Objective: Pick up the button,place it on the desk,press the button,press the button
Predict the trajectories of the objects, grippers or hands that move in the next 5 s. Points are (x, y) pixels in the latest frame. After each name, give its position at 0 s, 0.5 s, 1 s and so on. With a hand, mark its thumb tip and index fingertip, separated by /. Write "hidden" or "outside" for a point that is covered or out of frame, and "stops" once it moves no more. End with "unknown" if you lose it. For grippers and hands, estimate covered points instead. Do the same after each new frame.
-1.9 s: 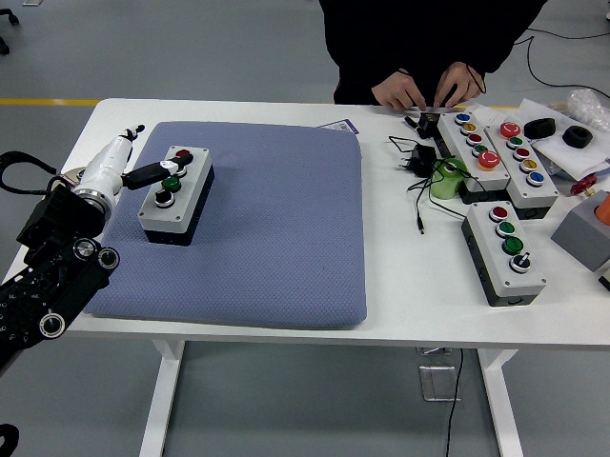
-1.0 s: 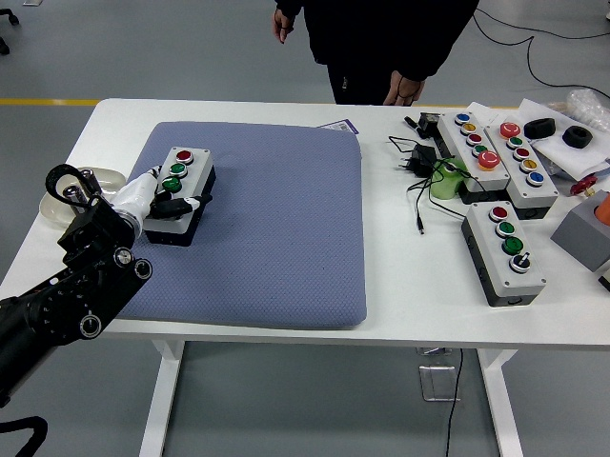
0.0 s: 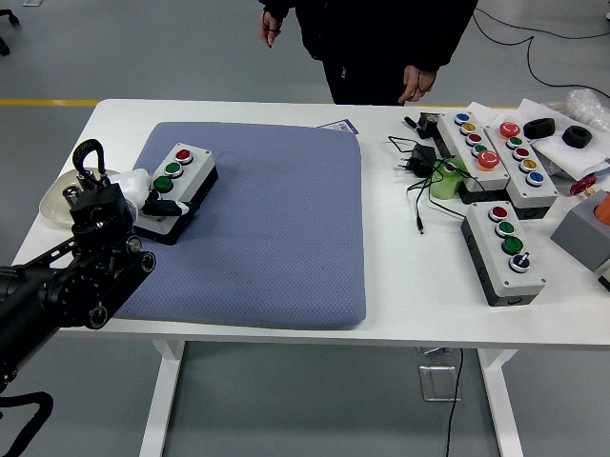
grey button box with red and green buttons: (175, 193) (184, 191) (230, 202) (265, 234) (270, 250) (263, 252) stops
white robot hand: (193, 207)/(152, 175) (194, 202)/(158, 173) (238, 211)/(203, 175) (263, 249)/(251, 202) (267, 264)/(261, 215) (261, 265)/(256, 211) (262, 256)/(270, 188) (264, 236)/(278, 183) (258, 221)/(281, 194) (256, 225)/(280, 219) (251, 240)/(274, 233)
human hand on the left: (272, 43)/(270, 48) (272, 41)/(270, 45) (281, 47)/(279, 50) (306, 55)/(302, 60) (364, 73)/(360, 76) (374, 70)/(367, 66) (374, 72)/(365, 67) (374, 70)/(365, 66) (374, 68)/(365, 64) (382, 46)/(376, 41) outside
human hand on the right: (400, 103)/(412, 102) (399, 102)/(411, 102) (420, 91)/(430, 90) (457, 103)/(464, 106) (520, 103)/(527, 108) outside outside outside outside (508, 106)/(516, 109) (451, 93)/(457, 99)

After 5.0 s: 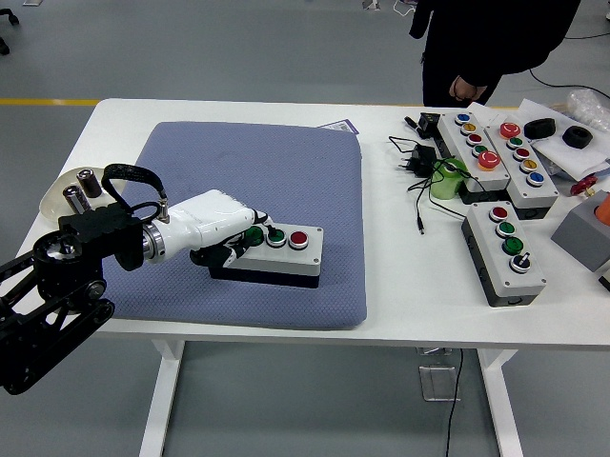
grey button box with red and green buttons: (264, 253) (263, 252) (263, 252) (259, 256) (259, 252) (259, 252) (259, 252) (259, 252) (251, 223) (214, 191) (179, 180)
white robot hand: (251, 240)/(274, 233) (264, 226)/(289, 219) (274, 241)/(303, 231) (270, 247)/(293, 239) (266, 182)/(290, 160) (224, 133)/(197, 91) (128, 83)/(146, 91) (126, 85)/(144, 95) (124, 87)/(143, 98) stops
human hand on the left: outside (405, 49)/(395, 48) outside (405, 8)/(397, 11) (391, 26)/(386, 20) (387, 49)/(372, 49) (426, 28)/(417, 40) (338, 23)/(336, 33) (281, 25)/(283, 34) (232, 15)/(234, 24) (196, 2)/(197, 10)
human hand on the right: (451, 93)/(457, 99) outside (433, 50)/(439, 57) (493, 73)/(501, 77) (512, 107)/(521, 109) (528, 67)/(515, 83) (428, 15)/(430, 29) (341, 163)/(348, 214) (272, 184)/(298, 226) (212, 146)/(248, 171) (173, 134)/(207, 160)

